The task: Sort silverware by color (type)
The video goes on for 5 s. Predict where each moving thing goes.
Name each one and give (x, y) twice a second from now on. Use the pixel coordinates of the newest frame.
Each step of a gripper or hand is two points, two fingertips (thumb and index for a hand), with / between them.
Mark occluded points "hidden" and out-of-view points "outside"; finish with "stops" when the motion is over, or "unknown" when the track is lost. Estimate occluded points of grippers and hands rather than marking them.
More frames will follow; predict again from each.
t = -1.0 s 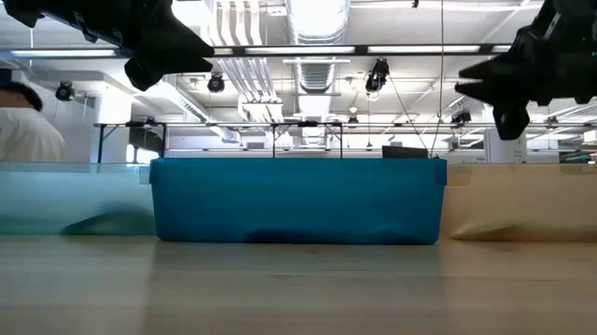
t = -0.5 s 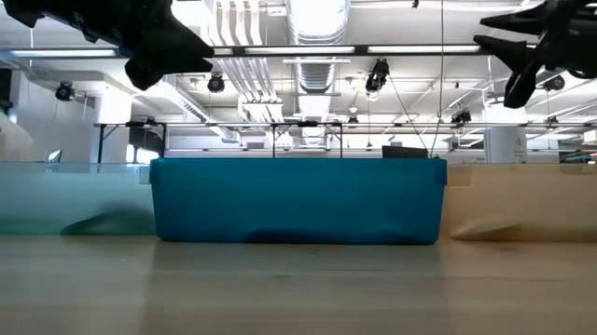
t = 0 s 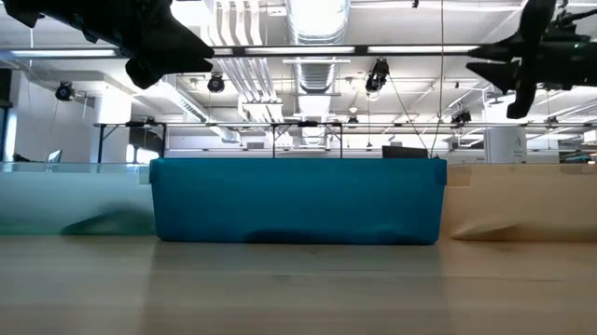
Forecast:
left robot hand: (143, 87)/(213, 52) (146, 83)/(213, 53) (149, 89)/(215, 76) (130, 101)/(191, 83) (112, 116)/(172, 89) (99, 131)/(160, 97) (93, 132)/(160, 97) (87, 133)/(160, 97) (82, 134)/(158, 99) (77, 134)/(155, 103) (72, 135)/(152, 106)
right robot hand: (513, 115)/(467, 66) (526, 121)/(479, 79) stops
robot's left gripper: (212, 67)/(213, 57) (212, 67)/(213, 57) (215, 77)/(215, 70) (190, 104)/(189, 100) (173, 91)/(171, 84) (162, 107)/(161, 101) (159, 96)/(160, 89) (158, 104)/(161, 97) (146, 114)/(153, 109) stops
robot's right gripper: (460, 63)/(461, 72) (473, 81)/(477, 88) (471, 86)/(475, 92) stops

